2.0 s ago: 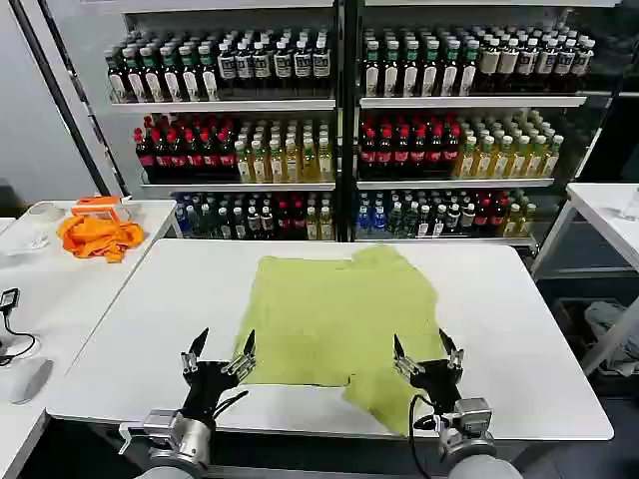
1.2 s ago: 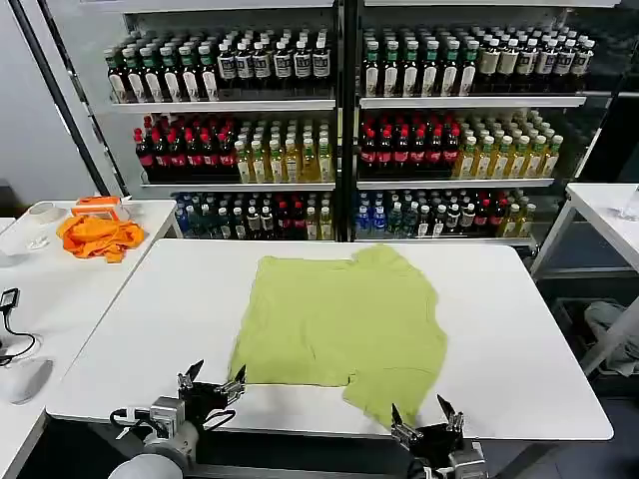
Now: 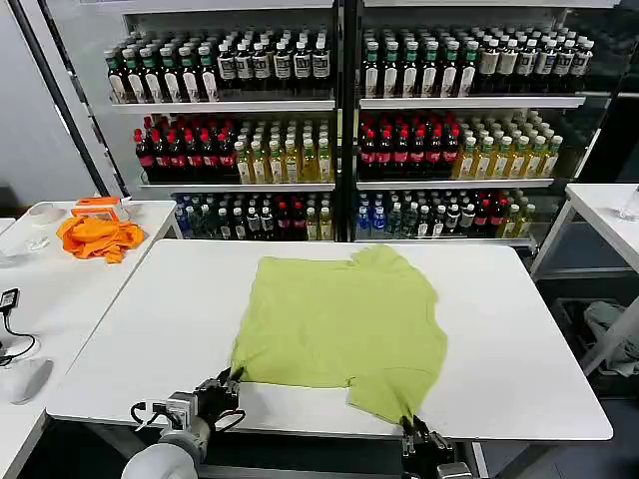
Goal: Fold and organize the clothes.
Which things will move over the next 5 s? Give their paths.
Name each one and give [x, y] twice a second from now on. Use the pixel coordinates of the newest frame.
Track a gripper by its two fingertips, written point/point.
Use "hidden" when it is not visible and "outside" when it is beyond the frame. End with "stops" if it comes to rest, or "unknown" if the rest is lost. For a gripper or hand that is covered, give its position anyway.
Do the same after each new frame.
light green T-shirt: [342, 327] [343, 328] [342, 328] [341, 320] [341, 314] [341, 307] [341, 304] [341, 304] [345, 308] [350, 313] [350, 334]
robot's left gripper: [239, 377]/[239, 378] [240, 374]/[241, 374] [240, 362]/[240, 362] [246, 343]/[247, 343] [249, 328]/[249, 328] [234, 323]/[265, 325] [229, 324]/[260, 324] [249, 335]/[250, 335] [251, 343]/[252, 343] [255, 351]/[256, 351] [237, 374]/[262, 374]
robot's right gripper: [406, 418]/[406, 418] [408, 401]/[408, 401] [410, 376]/[410, 376] [410, 335]/[410, 335] [410, 311]/[410, 311] [392, 313]/[424, 305] [398, 319]/[430, 311] [430, 342]/[430, 342] [429, 352]/[429, 352] [433, 360]/[433, 360] [422, 386]/[458, 381]

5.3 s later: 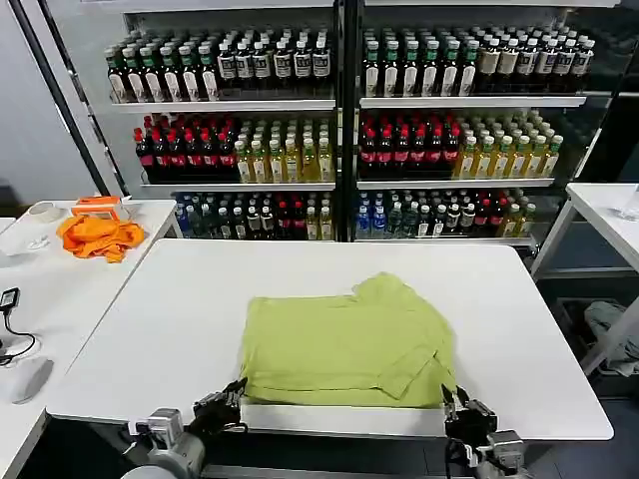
robot's left gripper: [227, 382]/[261, 382] [217, 344]/[250, 345] [235, 301]/[265, 302] [240, 297]/[268, 297] [255, 304]/[255, 304] [255, 305]/[255, 305] [254, 303]/[255, 303] [251, 297]/[252, 296] [249, 301]/[249, 301] [251, 321]/[251, 321] [253, 334]/[254, 334]
robot's right gripper: [433, 382]/[471, 375] [423, 325]/[458, 320] [396, 281]/[425, 278] [383, 280]/[411, 278] [396, 284]/[396, 284] [393, 286]/[393, 286] [394, 282]/[394, 282] [399, 275]/[399, 275] [406, 284]/[406, 284] [415, 312]/[415, 312] [417, 331]/[417, 331]

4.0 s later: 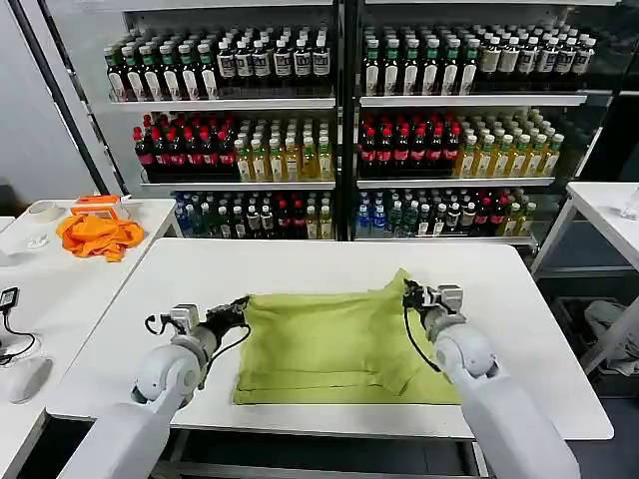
light green T-shirt: [347, 345] [347, 352] [347, 359] [346, 364] [346, 364] [346, 364] [347, 364] [342, 362] [305, 354] [308, 352] [323, 351]
robot's left gripper: [249, 301]/[249, 301] [251, 321]/[251, 321] [253, 334]/[254, 334] [241, 337]/[271, 339] [243, 345]/[273, 344] [266, 351]/[266, 351] [264, 354]/[264, 354] [255, 346]/[255, 346] [210, 322]/[211, 321] [231, 307]/[231, 307] [291, 301]/[291, 301]
robot's right gripper: [406, 284]/[406, 284] [415, 312]/[415, 312] [417, 331]/[417, 331] [406, 339]/[438, 336] [411, 347]/[445, 344] [413, 358]/[448, 356] [413, 362]/[448, 361] [416, 363]/[452, 361] [415, 361]/[451, 359] [413, 359]/[449, 358] [416, 352]/[452, 351]

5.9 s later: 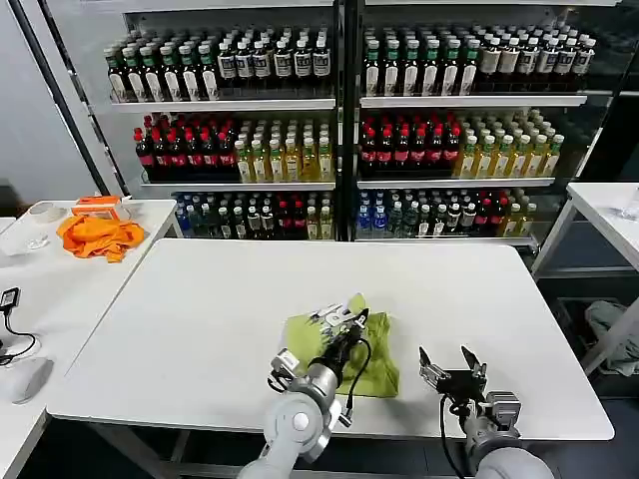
light green T-shirt: [340, 352] [339, 353] [340, 353] [342, 354] [346, 354] [348, 354] [336, 350] [265, 334] [187, 317] [198, 322] [238, 331]
robot's left gripper: [359, 324]/[377, 307] [349, 331]/[369, 316] [281, 336]/[303, 323] [283, 345]/[305, 333] [309, 346]/[319, 341] [319, 345]/[319, 345] [307, 327]/[307, 327] [250, 314]/[250, 314] [146, 263]/[147, 263] [213, 302]/[234, 304] [283, 301]/[312, 308]
robot's right gripper: [419, 346]/[455, 345] [415, 343]/[450, 342] [411, 341]/[446, 339] [414, 337]/[448, 336] [414, 339]/[449, 338] [413, 339]/[448, 338] [414, 339]/[449, 338] [411, 333]/[445, 332] [404, 324]/[439, 323] [406, 327]/[441, 326] [408, 331]/[444, 330]

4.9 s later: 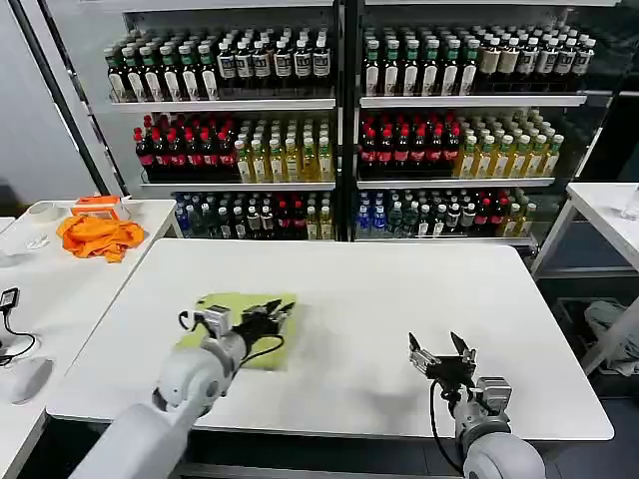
light green T-shirt: [238, 330] [239, 331] [239, 331] [239, 331] [239, 331] [239, 331] [239, 331] [239, 331] [239, 331] [239, 331] [251, 328]
robot's left gripper: [273, 303]/[302, 309] [282, 289]/[311, 291] [222, 287]/[251, 282] [200, 296]/[229, 288] [197, 300]/[226, 291] [203, 302]/[231, 293] [209, 304]/[238, 296] [212, 306]/[240, 297] stops
robot's right gripper: [409, 331]/[444, 331] [391, 328]/[425, 326] [318, 320]/[349, 319] [268, 318]/[298, 319] [269, 324]/[269, 324] [280, 327]/[280, 327] [304, 322]/[304, 322] [290, 324]/[319, 323] [286, 327]/[289, 327] [281, 331]/[281, 331] [289, 327]/[289, 327]

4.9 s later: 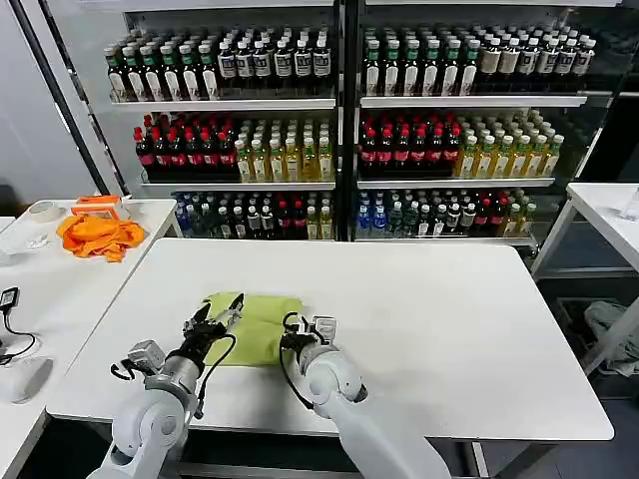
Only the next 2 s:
light green T-shirt: [243, 329] [287, 321] [317, 316] [324, 316] [330, 315]
robot's left gripper: [214, 306]/[242, 297] [222, 307]/[250, 298] [230, 308]/[258, 301] [226, 306]/[257, 302] [223, 302]/[256, 302]
robot's right gripper: [287, 329]/[287, 329] [318, 317]/[318, 317] [359, 309]/[388, 306] [390, 294]/[421, 287] [404, 305]/[440, 300]

